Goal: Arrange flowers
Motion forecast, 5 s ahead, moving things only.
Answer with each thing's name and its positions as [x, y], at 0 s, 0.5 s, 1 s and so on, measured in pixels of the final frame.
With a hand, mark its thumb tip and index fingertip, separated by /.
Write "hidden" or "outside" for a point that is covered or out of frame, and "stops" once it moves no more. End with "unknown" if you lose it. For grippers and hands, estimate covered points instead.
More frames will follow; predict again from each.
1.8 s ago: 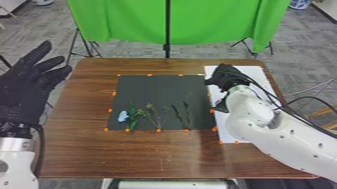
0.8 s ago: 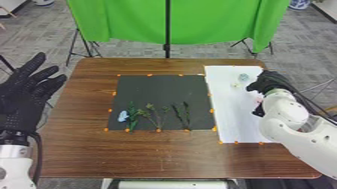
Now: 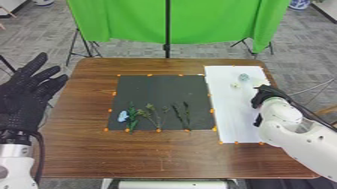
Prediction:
left hand: [66, 78]/[58, 69] [65, 79]/[58, 70] [51, 92]/[42, 83] [69, 75]/[61, 66] [82, 63]/[74, 53] [85, 59]/[78, 50] [85, 59]/[79, 49] [79, 67]/[73, 57] [73, 74]/[66, 65] [73, 74]/[65, 65] [72, 71]/[65, 62]
right hand: [254, 106]/[259, 101] [249, 100]/[252, 98] [210, 88]/[212, 86] [161, 80]/[164, 79] [133, 87]/[135, 85] [135, 94]/[137, 91] [135, 96]/[137, 92] [139, 97]/[139, 93] [144, 98]/[141, 94] [147, 102]/[147, 97] [144, 102]/[144, 96]

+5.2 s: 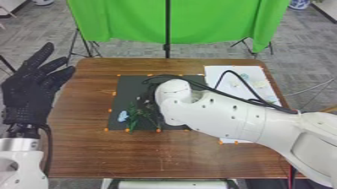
left hand: [73, 69]/[66, 60] [74, 66]/[66, 56] [69, 66]/[61, 56] [64, 76]/[56, 66] [62, 83]/[54, 73] [64, 83]/[56, 73] [66, 83]/[57, 73] [65, 82]/[56, 73] [64, 80]/[56, 70] [64, 74]/[56, 63] [63, 67]/[54, 57]
right hand: [142, 102]/[143, 96] [138, 101]/[140, 96] [133, 104]/[136, 96] [159, 84]/[166, 79] [192, 76]/[202, 74] [237, 88]/[246, 86] [262, 99]/[270, 96] [258, 102]/[264, 99] [238, 96]/[241, 94] [192, 94]/[195, 92] [146, 102]/[148, 99]

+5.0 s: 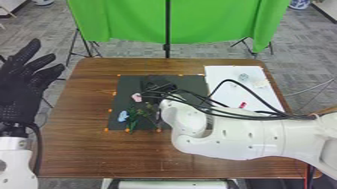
left hand: [63, 67]/[54, 57] [68, 62]/[60, 51] [73, 62]/[65, 51] [73, 64]/[65, 53] [71, 65]/[63, 54] [68, 68]/[59, 57] [65, 72]/[57, 62] [63, 75]/[56, 65] stops
right hand: [146, 102]/[148, 99] [145, 106]/[148, 103] [145, 107]/[148, 104] [144, 108]/[148, 105] [141, 108]/[148, 105] [145, 94]/[155, 91] [184, 76]/[192, 74] [227, 83]/[233, 79] [232, 88]/[238, 83] [230, 88]/[235, 85] [228, 87]/[232, 85]

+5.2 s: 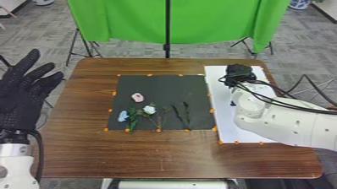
small cream flower head: hidden hidden hidden hidden hidden [168, 87] [165, 99] [163, 104] [162, 105] stops
left hand: [62, 75]/[53, 65] [62, 76]/[53, 66] [63, 76]/[55, 66] [63, 75]/[55, 65] [63, 74]/[54, 64] [63, 72]/[54, 62] [66, 68]/[57, 58] [68, 67]/[60, 56] [69, 68]/[61, 57] stops
right hand: [228, 85]/[232, 83] [226, 94]/[232, 89] [229, 96]/[233, 93] [210, 93]/[214, 90] [186, 89]/[189, 85] [166, 87]/[169, 84] [163, 97]/[167, 94] [161, 102]/[165, 99] [160, 103]/[164, 100] [159, 104]/[163, 101] [155, 103]/[163, 100]

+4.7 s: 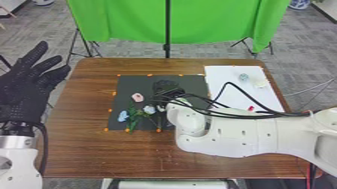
large ruffled white flower head: [260, 83] [260, 83] [260, 83] hidden [260, 83] hidden hidden hidden [231, 82] [190, 79] [172, 88]
left hand: [69, 68]/[61, 58] [68, 70]/[60, 60] [64, 76]/[56, 66] [65, 77]/[57, 67] [68, 77]/[60, 67] [69, 78]/[61, 69] [71, 80]/[63, 71] [72, 84]/[64, 76] [72, 84]/[64, 75] [72, 82]/[64, 73] [73, 80]/[65, 71]
right hand: [158, 105]/[163, 102] [157, 98]/[167, 94] [174, 74]/[184, 71] [246, 71]/[255, 68] [256, 83]/[263, 79] [258, 89]/[263, 85] [261, 94]/[264, 90] [258, 95]/[261, 92] [231, 81]/[234, 79] [189, 78]/[192, 75] [171, 87]/[174, 84]

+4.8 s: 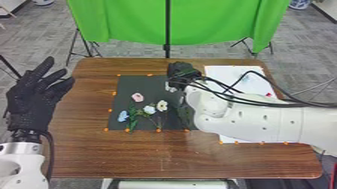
large ruffled white flower head: [172, 87] [173, 90] [174, 94] stops
left hand: [73, 80]/[65, 71] [73, 80]/[66, 71] [73, 80]/[66, 70] [74, 79]/[66, 70] [74, 80]/[66, 71] [74, 81]/[66, 72] [75, 81]/[67, 72] [76, 79]/[68, 70] [78, 78]/[70, 69] [79, 78]/[72, 69] [81, 78]/[74, 69]
right hand: [171, 86]/[174, 82] [171, 90]/[175, 87] [172, 94]/[176, 91] [172, 97]/[177, 93] [171, 97]/[177, 93] [167, 90]/[177, 89] [215, 70]/[225, 68] [236, 72]/[243, 69] [244, 80]/[249, 76] [243, 83]/[248, 78] [242, 85]/[246, 80]

